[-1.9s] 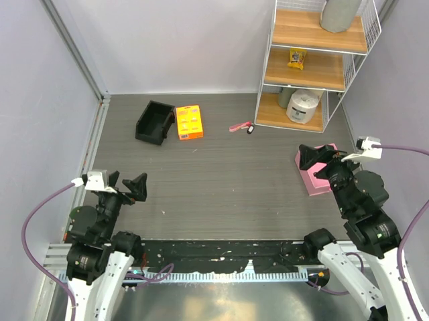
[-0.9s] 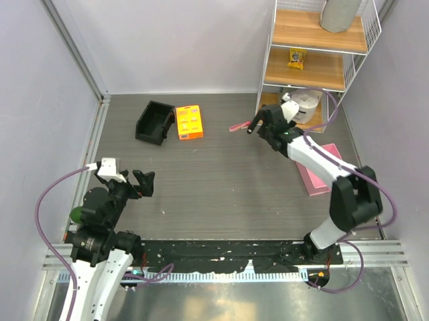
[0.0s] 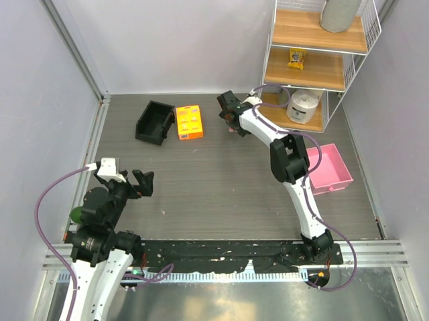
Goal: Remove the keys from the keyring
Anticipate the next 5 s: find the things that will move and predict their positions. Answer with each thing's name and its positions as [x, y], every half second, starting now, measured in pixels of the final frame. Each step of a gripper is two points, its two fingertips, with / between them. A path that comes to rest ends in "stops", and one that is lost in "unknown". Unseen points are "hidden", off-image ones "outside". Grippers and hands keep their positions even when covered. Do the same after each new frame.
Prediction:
pink strap with keyring: [239, 126] [235, 126] [231, 149] [216, 185] [210, 195] [209, 195] [209, 195] [209, 195] [209, 195] [205, 192] hidden
robot's left gripper: [127, 171]/[152, 171] [127, 171]/[152, 171] [128, 171]/[153, 172] [129, 171]/[154, 172] [140, 176]/[163, 176] [183, 184]/[199, 188] [212, 168]/[223, 170] [212, 180]/[223, 181] [214, 184]/[224, 186] [218, 183]/[218, 183] [210, 174]/[210, 174]
robot's right gripper: [228, 118]/[243, 131] [232, 127]/[233, 127] [234, 142]/[234, 142] [213, 185]/[217, 185] [220, 183]/[237, 181] [254, 169]/[275, 172] [268, 166]/[290, 170] [274, 166]/[296, 171] [275, 167]/[297, 172] [275, 168]/[297, 172] [254, 177]/[273, 173]

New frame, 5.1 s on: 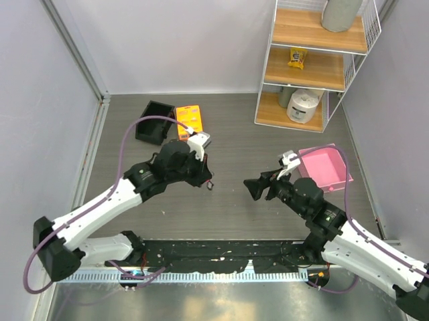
pink strap with keyring: hidden hidden [213, 195] hidden hidden hidden hidden [226, 200] [225, 202] [224, 202] [219, 198]
key with black tag: [210, 185] [218, 197] [221, 198] [222, 197] [221, 199] [224, 196] [225, 194] [229, 191] [228, 190] [228, 190] [227, 186]
robot's left gripper: [211, 175]/[211, 175] [215, 185]/[216, 186] [220, 190]/[220, 190] [222, 190]/[222, 190] [223, 188]/[223, 188] [222, 189]/[222, 189] [222, 190]/[222, 190] [222, 192]/[222, 192] [223, 194]/[223, 194] [221, 193]/[221, 193] [214, 187]/[222, 201]
robot's right gripper: [245, 181]/[261, 173] [232, 202]/[236, 181] [226, 201]/[227, 180] [222, 203]/[222, 191] [224, 197]/[224, 196] [228, 194]/[228, 193] [228, 192]/[228, 191] [231, 189]/[231, 188] [231, 188]/[231, 187] [230, 188]/[230, 187] [230, 184]/[230, 183]

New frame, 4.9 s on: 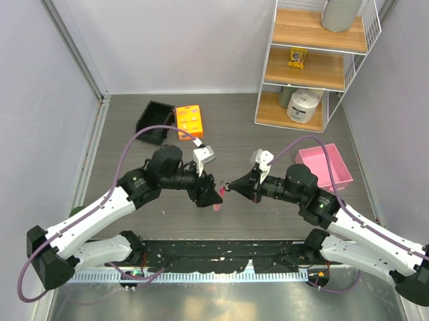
pink strap with keyring: [219, 199] [224, 187] [227, 186] [229, 195] [229, 199] [229, 199] [230, 200] [226, 202] [229, 201] [230, 204] [235, 211]
key with black tag: [227, 187] [227, 183] [228, 181] [230, 190] [231, 195] [231, 196] [231, 195] [235, 194] [234, 196] [236, 200] [240, 209]
robot's left gripper: [215, 187]/[223, 200] [209, 183]/[219, 201] [210, 177]/[217, 199] [216, 178]/[221, 197] [223, 186]/[226, 200] [226, 189]/[228, 200] [227, 195]/[227, 196] [224, 197]/[224, 197] [221, 187]/[225, 199] [225, 189]/[230, 201] [226, 196]/[230, 208]
robot's right gripper: [229, 185]/[230, 184] [230, 180]/[230, 179] [230, 178]/[230, 178] [231, 187]/[231, 186] [232, 192]/[232, 192] [231, 193]/[232, 192] [232, 192]/[232, 192] [235, 190]/[236, 189] [235, 192]/[235, 191] [235, 195]/[235, 194] [239, 204]/[240, 203]

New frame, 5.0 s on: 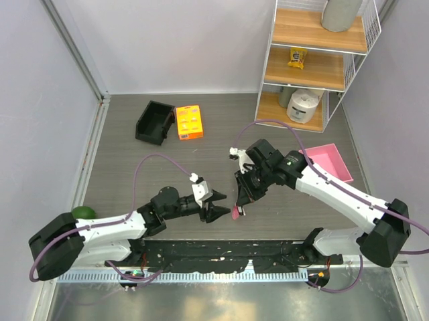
pink strap with keyring: [235, 212] [235, 214] [238, 210] [234, 211] [238, 211] [242, 209] [243, 209] [242, 208] [236, 205] [228, 197] [206, 180]
key with black tag: [241, 210] [239, 213] [240, 213] [243, 211] [245, 210] [247, 210] [247, 211] [248, 210] [249, 209] [250, 202] [244, 187]
robot's left gripper: [227, 197]/[231, 209] [232, 201]/[236, 214] [237, 205]/[238, 205] [233, 203]/[233, 204] [229, 196]/[234, 210] [236, 196]/[241, 209] [241, 199]/[244, 208] [244, 200]/[244, 201] [237, 199]/[237, 200] [226, 188]/[226, 188] [205, 170]/[208, 172]
robot's right gripper: [239, 204]/[240, 204] [238, 208]/[239, 208] [239, 206]/[240, 206] [243, 204]/[243, 204] [245, 204]/[246, 204] [246, 203]/[246, 203] [246, 204]/[247, 204] [247, 204]/[247, 204] [248, 205]/[248, 205] [251, 195]/[252, 195] [247, 167]/[269, 165]

